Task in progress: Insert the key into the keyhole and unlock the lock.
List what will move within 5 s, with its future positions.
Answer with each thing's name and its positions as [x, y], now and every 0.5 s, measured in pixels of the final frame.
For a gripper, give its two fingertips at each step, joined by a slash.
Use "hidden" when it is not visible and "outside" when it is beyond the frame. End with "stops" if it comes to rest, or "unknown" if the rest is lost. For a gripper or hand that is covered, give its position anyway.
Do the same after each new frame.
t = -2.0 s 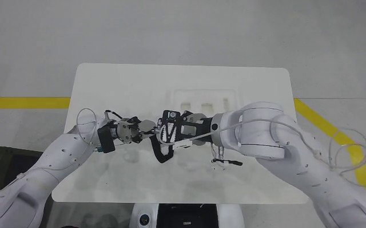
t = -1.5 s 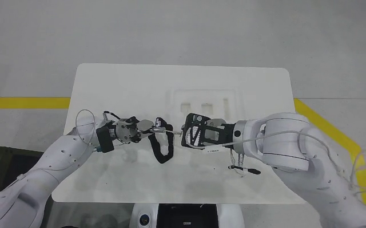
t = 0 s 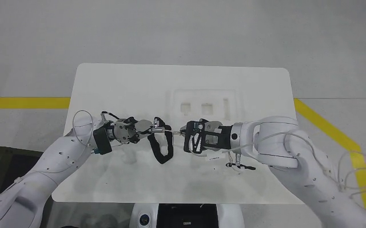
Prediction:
black chain lock with silver cylinder: [160, 140] [161, 141] [162, 141] [163, 141] [163, 142] [164, 143] [164, 144] [163, 145] [163, 145] [165, 146] [166, 147]
robot's left gripper: [153, 129]/[153, 130] [155, 130]/[155, 131] [158, 130]/[158, 131] [159, 131]/[159, 132] [159, 131]/[159, 132] [160, 132]/[160, 134] [159, 134]/[159, 135] [160, 134]/[160, 135] [160, 134]/[160, 135] [163, 134]/[163, 136] [165, 135]/[164, 136]
robot's right gripper: [181, 134]/[181, 133] [178, 134]/[178, 134] [177, 135]/[177, 135] [176, 136]/[176, 134] [183, 161]/[181, 115] [190, 159]/[183, 113] [190, 160]/[180, 115] [198, 150]/[187, 113] [196, 157]/[182, 125] [185, 146]/[178, 129] [181, 143]/[178, 136]

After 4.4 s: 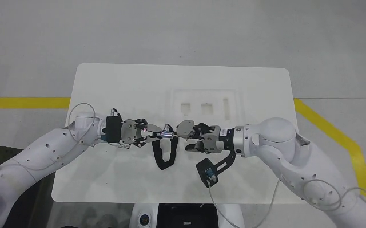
robot's right gripper: [187, 150]/[178, 127] [181, 142]/[178, 134] [179, 140]/[179, 140] [182, 149]/[178, 127] [189, 146]/[185, 121] [193, 149]/[186, 115] [199, 137]/[187, 119] [189, 133]/[182, 125] [182, 133]/[177, 129] [179, 133]/[178, 132] [183, 135]/[177, 128]

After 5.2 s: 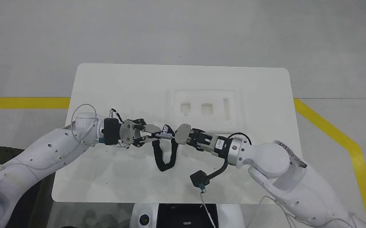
black chain lock with silver cylinder: [165, 147] [165, 147] [165, 148] [165, 148] [163, 147] [162, 147] [162, 147] [161, 148] [160, 150] [156, 152] [152, 152]
small silver key: [180, 138] [180, 139] [179, 139] [178, 140] [177, 139] [176, 138] [176, 138] [175, 139] [174, 137] [171, 135] [160, 130]
robot's left gripper: [161, 134]/[161, 136] [161, 135]/[161, 136] [161, 135]/[161, 136] [160, 135]/[160, 136] [159, 135]/[159, 136] [157, 135]/[157, 136] [157, 135]/[157, 136] [156, 134]/[156, 136] [154, 134]/[154, 135] [152, 134]/[152, 135] [137, 134]/[137, 135]
robot's right gripper: [182, 137]/[176, 132] [178, 134]/[178, 134] [176, 135]/[176, 135] [173, 134]/[173, 134] [171, 142]/[171, 132] [172, 145]/[171, 132] [175, 141]/[174, 136] [173, 143]/[173, 141] [171, 138]/[171, 137] [169, 150]/[169, 122] [183, 151]/[186, 108]

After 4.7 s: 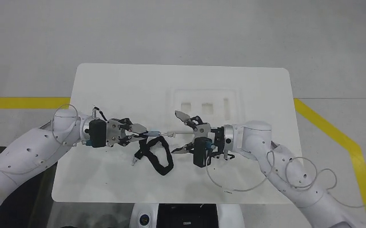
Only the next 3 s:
small silver key: [169, 135] [155, 127] [158, 120] [161, 115] stops
robot's left gripper: [147, 134]/[147, 135] [136, 130]/[136, 131] [144, 117]/[145, 118] [142, 103]/[147, 134] [143, 113]/[144, 151] [127, 98]/[134, 140] [105, 76]/[122, 116]
robot's right gripper: [173, 155]/[174, 114] [189, 147]/[195, 105] [203, 144]/[214, 104] [205, 145]/[215, 105] [205, 146]/[214, 105] [223, 124]/[243, 88] [251, 97]/[286, 70]

